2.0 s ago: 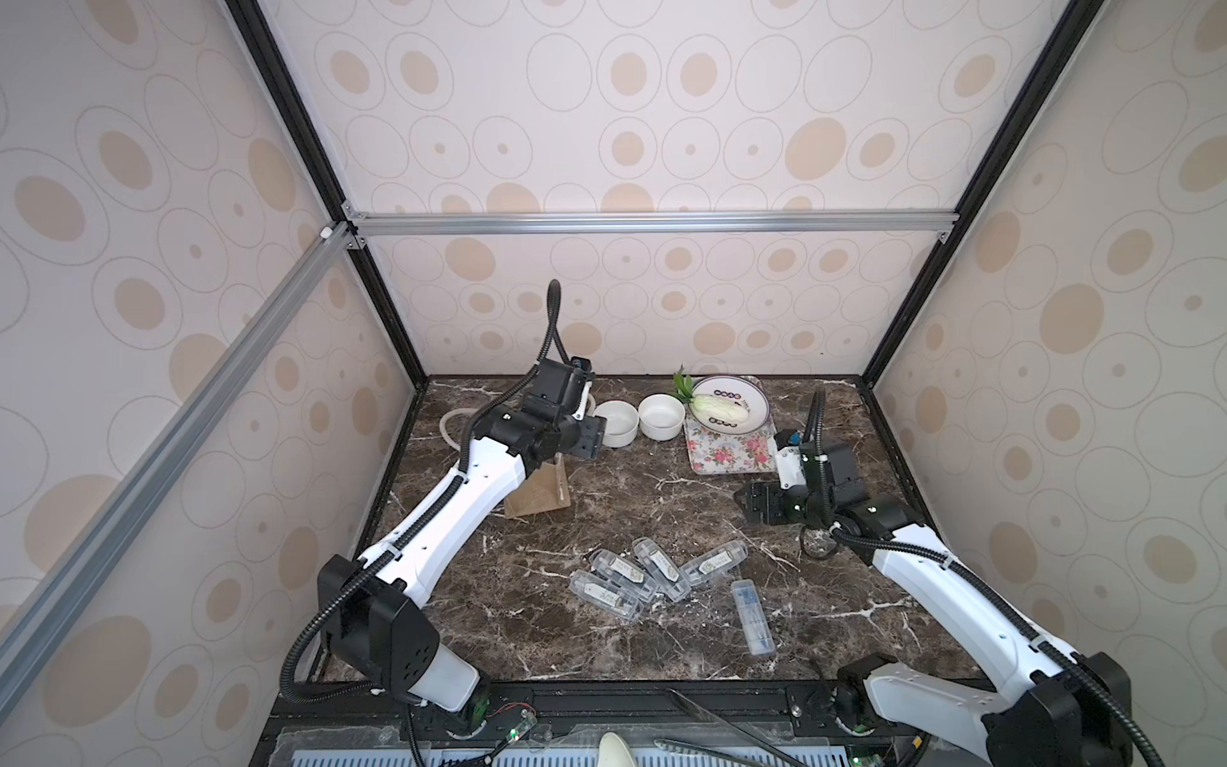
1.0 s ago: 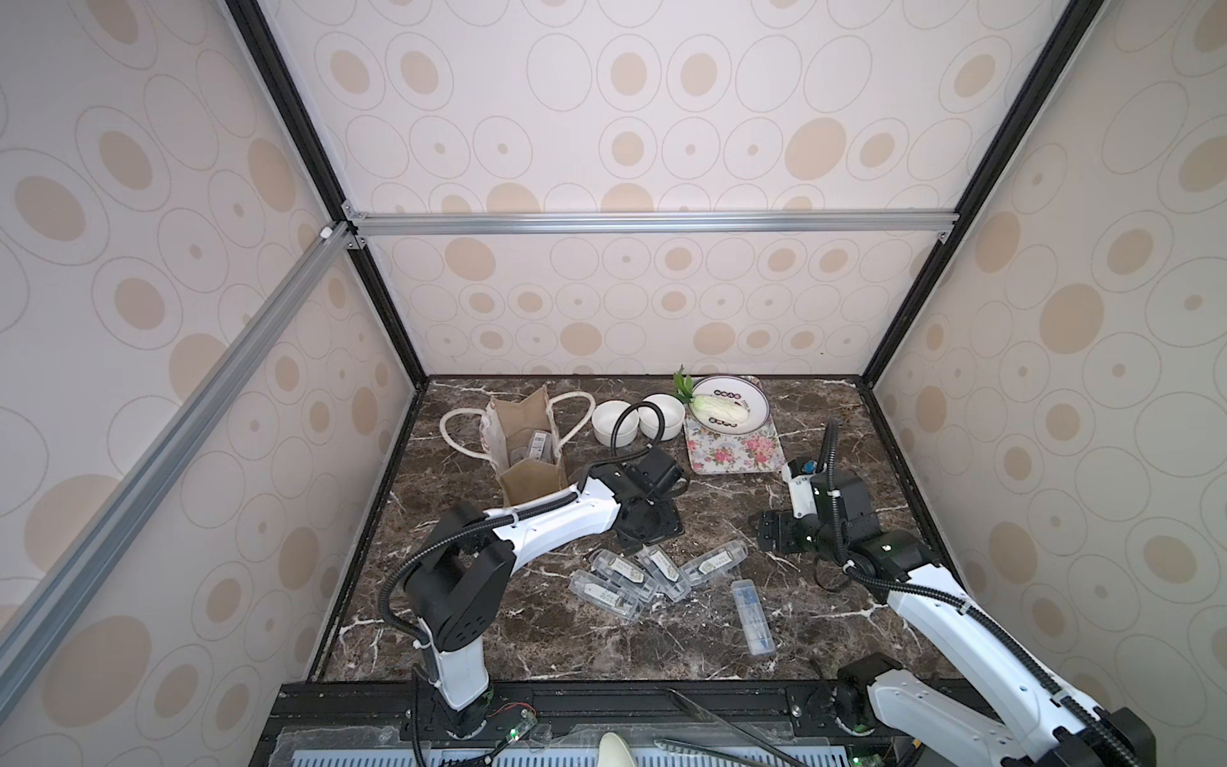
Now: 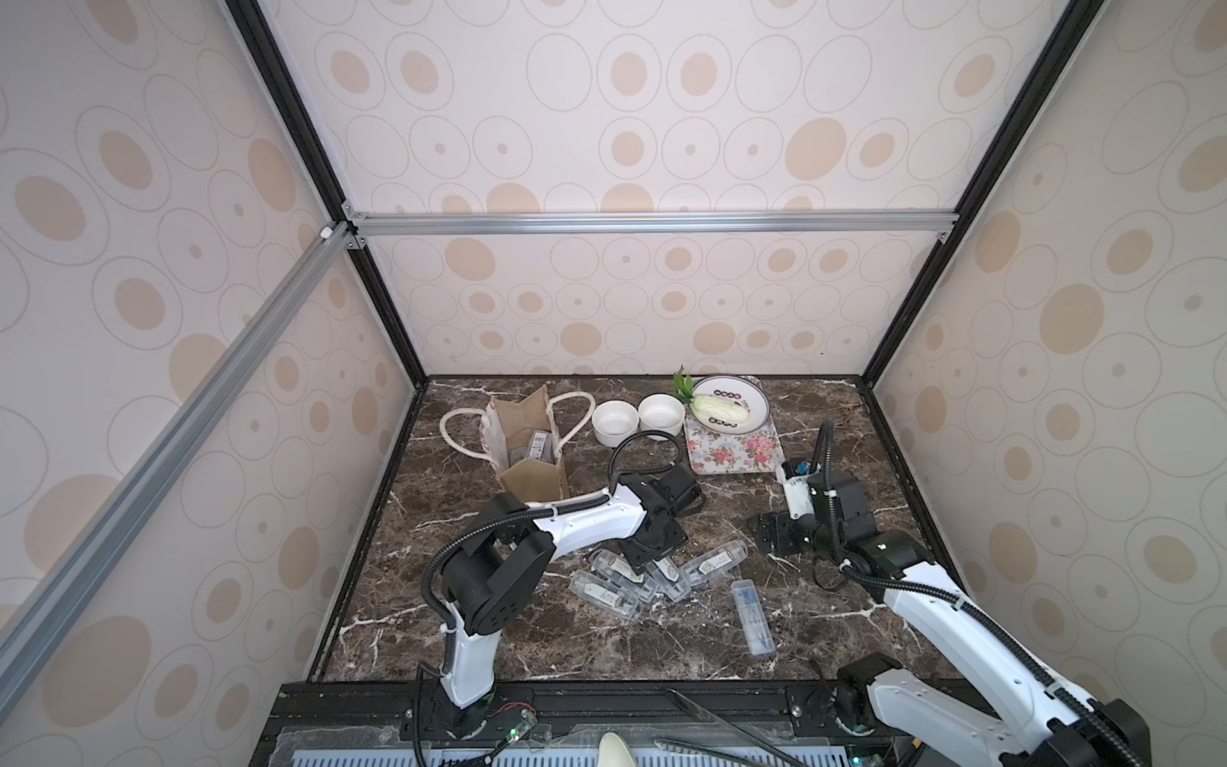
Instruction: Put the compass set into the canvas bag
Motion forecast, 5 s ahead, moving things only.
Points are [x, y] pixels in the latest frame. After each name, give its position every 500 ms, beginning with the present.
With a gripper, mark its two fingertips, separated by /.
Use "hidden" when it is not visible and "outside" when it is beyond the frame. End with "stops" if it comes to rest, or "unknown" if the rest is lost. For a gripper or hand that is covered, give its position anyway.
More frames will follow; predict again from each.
clear plastic compass case: [660, 568] [661, 568] [663, 567] [661, 552] [634, 496] [539, 408] [509, 429] [521, 443] stops
robot's left gripper: [645, 567]/[672, 547] [648, 571]/[670, 554] [653, 568]/[670, 556] [645, 552]/[662, 540] [645, 484]/[664, 476] [524, 398]/[543, 387] [499, 419]/[515, 407] [512, 447]/[526, 433] [519, 453]/[533, 438] [520, 450]/[537, 433] [523, 404]/[555, 389]

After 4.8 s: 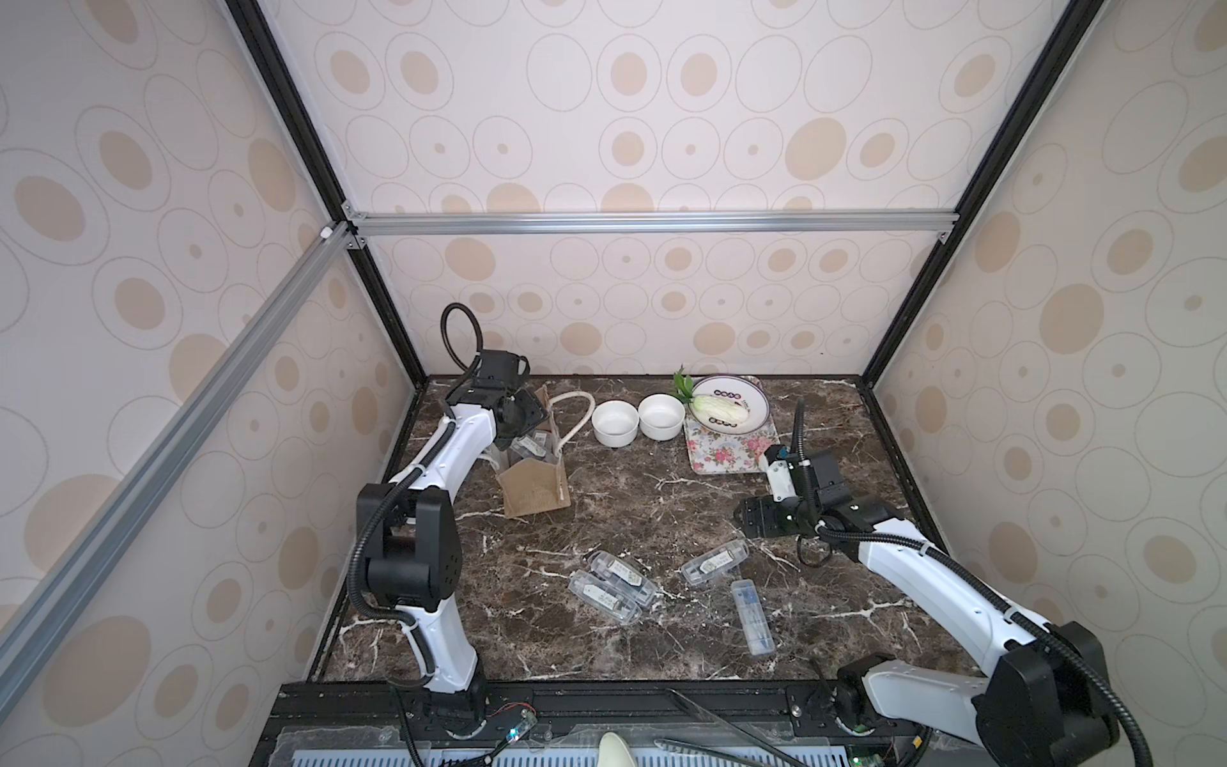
robot's left gripper: [517, 434]/[542, 414] [580, 401]/[620, 403] [694, 495]/[722, 523] [716, 529]/[738, 560] [709, 537]/[730, 568] [703, 544]/[721, 572] [704, 549]/[719, 572] [704, 531]/[719, 551] [700, 514]/[725, 541] [695, 536]/[720, 564] [699, 542]/[720, 565]
robot's right gripper: [737, 512]/[777, 508] [752, 489]/[796, 488] [814, 485]/[860, 504] [822, 495]/[868, 519] [822, 496]/[869, 519] [821, 499]/[867, 521] [818, 504]/[864, 526] stops

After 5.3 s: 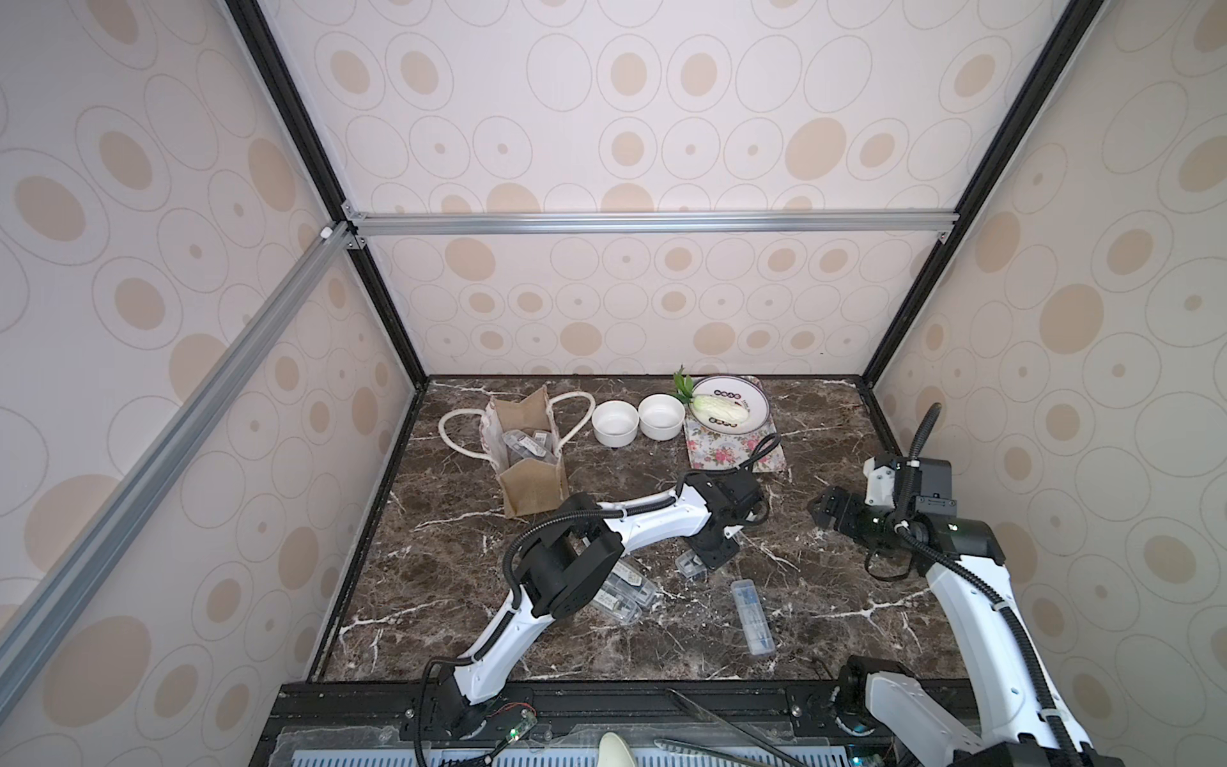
clear plastic compass case: [709, 556] [698, 516] [626, 438] [532, 410] [526, 429] [528, 445] stops
robot's left gripper: [702, 545]/[718, 563] [701, 525]/[717, 540] [600, 398]/[622, 403] [523, 394]/[544, 396] [516, 431]/[537, 434] [519, 446]/[539, 449] [526, 446]/[546, 449] [513, 427]/[545, 429] [553, 400]/[588, 401] [606, 497]/[638, 487] [608, 546]/[634, 521]
robot's right gripper: [811, 504]/[854, 525] [811, 505]/[854, 527] [806, 505]/[848, 526] [802, 506]/[842, 527] [801, 505]/[840, 526] [799, 503]/[837, 523] stops

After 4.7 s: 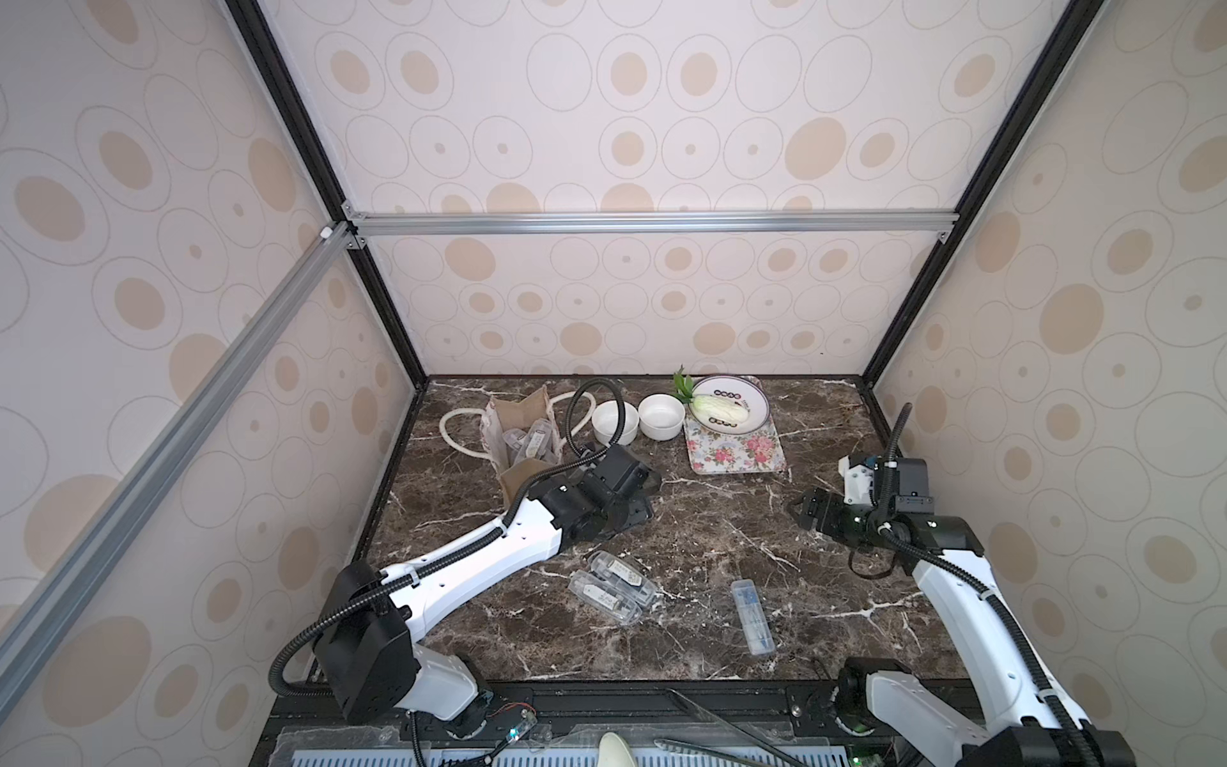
clear plastic compass case: [625, 577] [625, 577] [625, 577] [625, 577] [627, 579] [630, 578] [636, 562] [654, 499] [577, 427] [538, 421] [533, 435]
robot's left gripper: [613, 519]/[644, 503] [610, 558]/[634, 531] [604, 579]/[626, 551] [607, 582]/[628, 555] [611, 582]/[630, 559] [616, 579]/[631, 562] [621, 568]/[635, 553] [646, 498]/[664, 487] [563, 401]/[584, 390] [513, 410]/[533, 402] [525, 423]/[544, 417]

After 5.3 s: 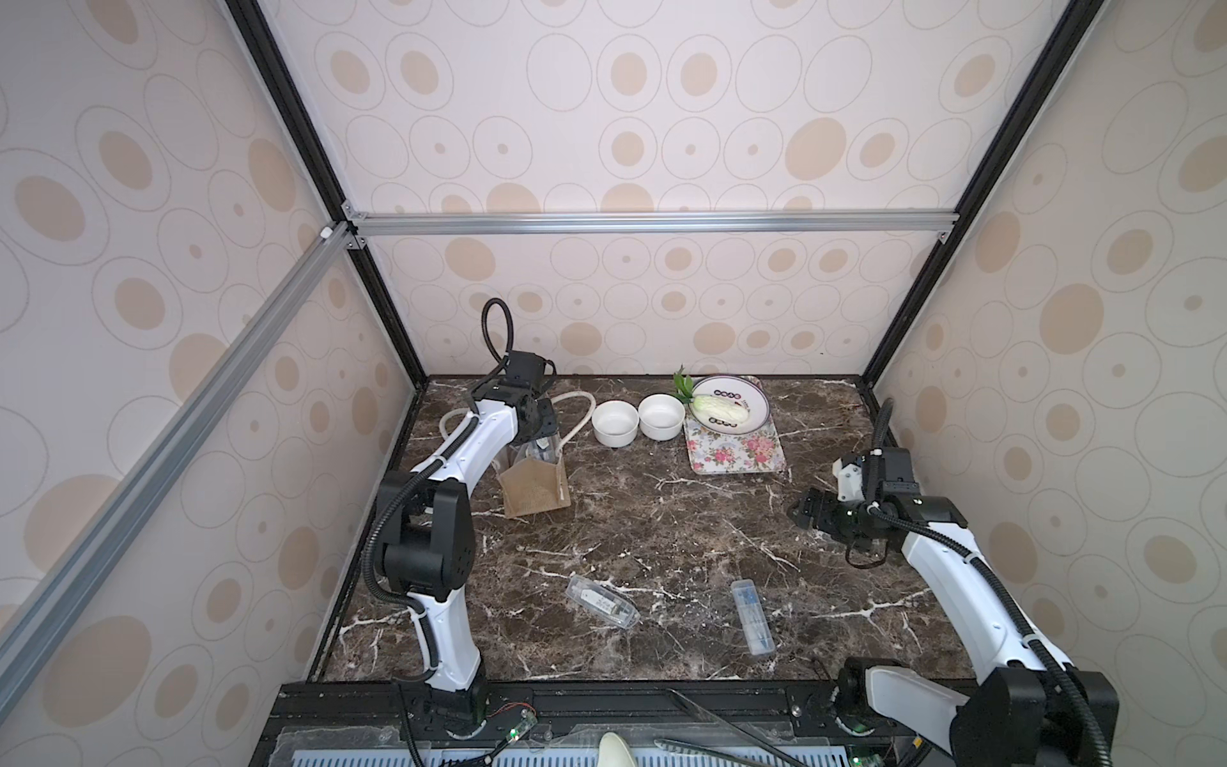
clear plastic compass case: [602, 602] [602, 602] [602, 602] [602, 602] [602, 602] [602, 602] [602, 602] [604, 602] [608, 596] [619, 552] [582, 462]
robot's left gripper: [528, 432]/[547, 426] [523, 427]/[551, 418] [531, 407]/[563, 392] [589, 509]/[618, 490] [589, 566]/[612, 539] [581, 600]/[602, 570] [583, 615]/[604, 586] [589, 613]/[604, 592] [591, 610]/[605, 591] [608, 553]/[622, 537] [572, 451]/[588, 437]

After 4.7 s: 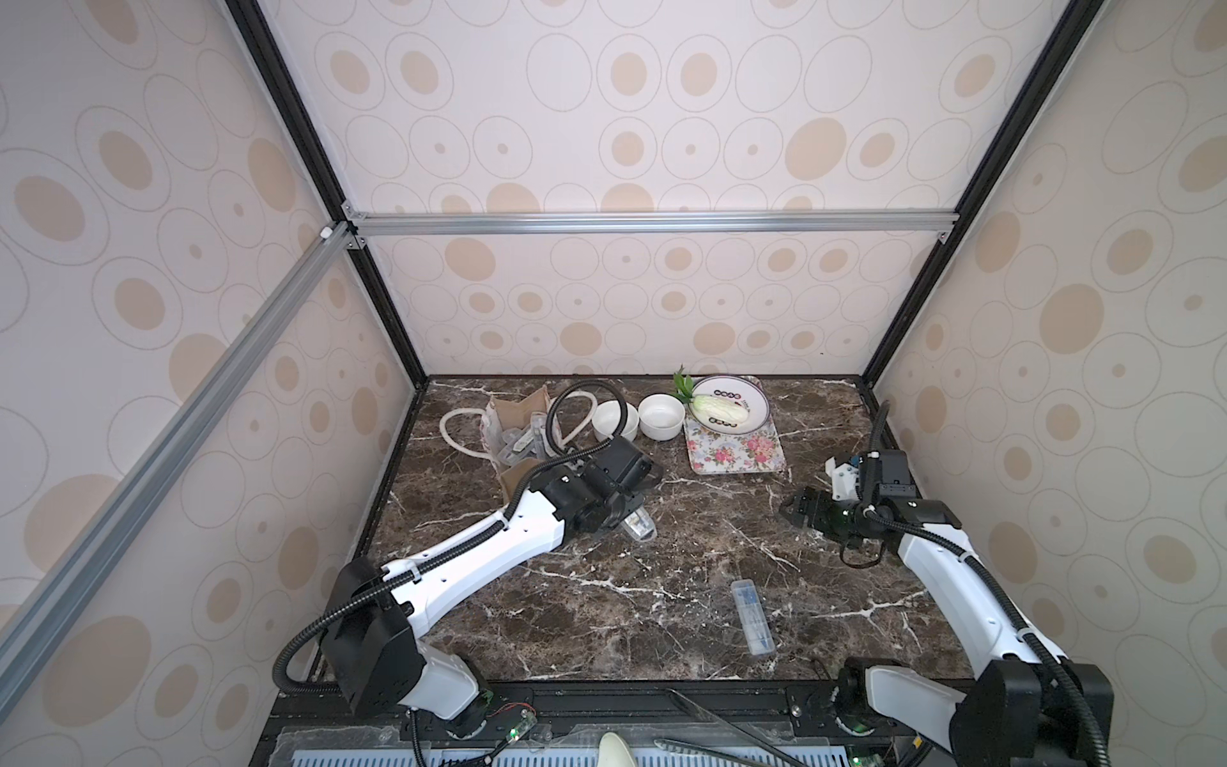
clear plastic compass case: [627, 512] [547, 423] [533, 410] [529, 433] stops
robot's left gripper: [611, 509]/[627, 494] [532, 411]/[550, 398] [508, 394]/[528, 390] [506, 430]/[525, 431] [507, 436]/[528, 435] [507, 428]/[535, 426] [549, 392]/[582, 391] [684, 454]/[716, 453] [732, 531]/[766, 522] [732, 572]/[767, 561] [735, 594]/[769, 584]
robot's right gripper: [783, 507]/[821, 523] [784, 506]/[822, 522] [786, 507]/[825, 524] [782, 509]/[822, 525] [781, 508]/[820, 524] [781, 508]/[820, 524] [782, 508]/[821, 524] [808, 492]/[854, 512] [835, 479]/[882, 506] [838, 488]/[887, 515] [841, 492]/[891, 518]

